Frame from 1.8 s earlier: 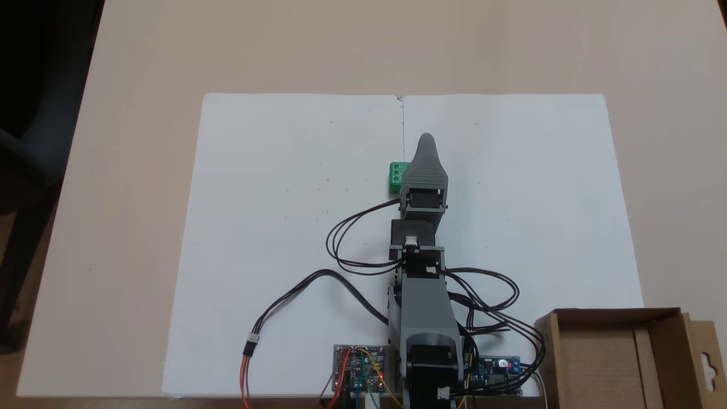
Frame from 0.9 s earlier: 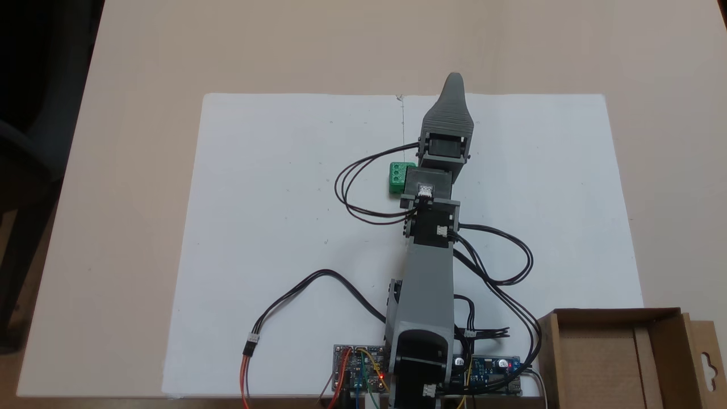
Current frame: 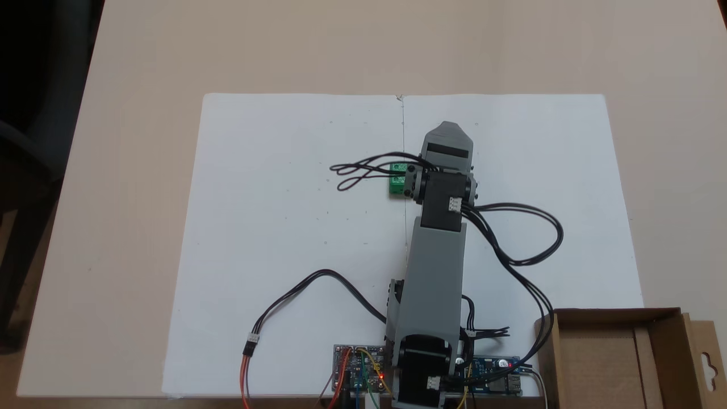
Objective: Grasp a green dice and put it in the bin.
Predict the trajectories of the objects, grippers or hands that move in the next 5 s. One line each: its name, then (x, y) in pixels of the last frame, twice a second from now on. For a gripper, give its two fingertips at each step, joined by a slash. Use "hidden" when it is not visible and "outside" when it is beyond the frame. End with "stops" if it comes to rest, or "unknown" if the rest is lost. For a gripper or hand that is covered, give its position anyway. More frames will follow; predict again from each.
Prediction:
gripper: (440, 102)/(434, 146) (410, 120)/(412, 164) (399, 124)/(404, 165) (398, 106)/(405, 146) (396, 107)/(404, 147) (395, 122)/(403, 160) (394, 122)/(401, 159) (393, 130)/(400, 165) (389, 140)/(397, 174) (390, 153)/(395, 175) (393, 159)/(397, 176)

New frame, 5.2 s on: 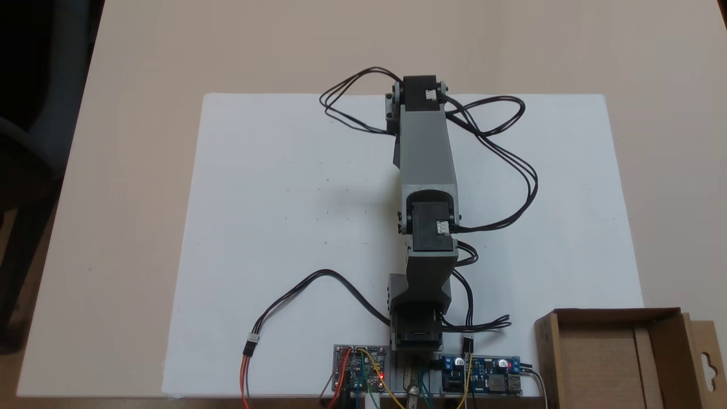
gripper: (403, 124)/(407, 142) (452, 89)/(452, 111) (594, 162)/(574, 175) (676, 310)/(647, 303) (693, 385)/(664, 369) (715, 390)/(668, 367) outside/(678, 221) (577, 30)/(550, 77) (422, 46)/(421, 93) (418, 71)/(417, 111) (419, 84)/(416, 119)

